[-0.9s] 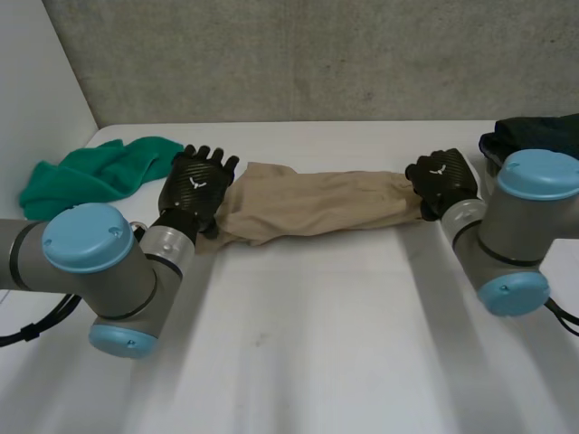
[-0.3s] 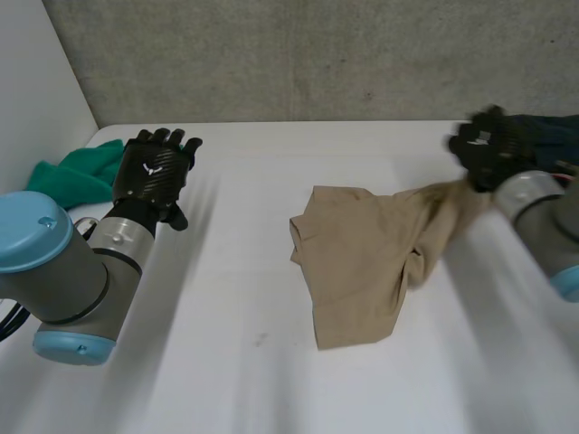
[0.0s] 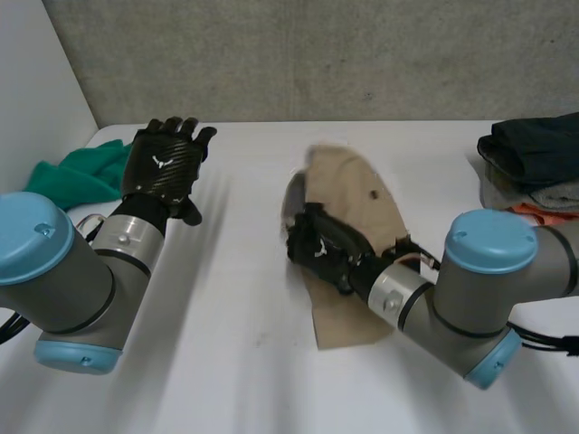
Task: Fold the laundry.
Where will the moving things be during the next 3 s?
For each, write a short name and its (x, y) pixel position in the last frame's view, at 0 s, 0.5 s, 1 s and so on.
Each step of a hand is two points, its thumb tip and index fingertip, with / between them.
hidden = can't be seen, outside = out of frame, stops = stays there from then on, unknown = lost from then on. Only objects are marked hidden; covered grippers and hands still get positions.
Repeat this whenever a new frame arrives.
tan trousers: (352, 247) (356, 263) (356, 264) (356, 264) (350, 249) (343, 229) (336, 210)
left robot hand: (195, 221)/(213, 130) (304, 221)/(337, 128) (317, 282)/(332, 209) (327, 232)/(375, 128) (330, 230)/(388, 118) (332, 240)/(394, 124) (333, 250)/(400, 131)
right robot hand: (299, 238)/(291, 244) (415, 208)/(391, 131) (395, 261)/(363, 203) (417, 262)/(370, 191) (407, 245)/(368, 183) (388, 223)/(363, 178) (370, 201)/(357, 172)

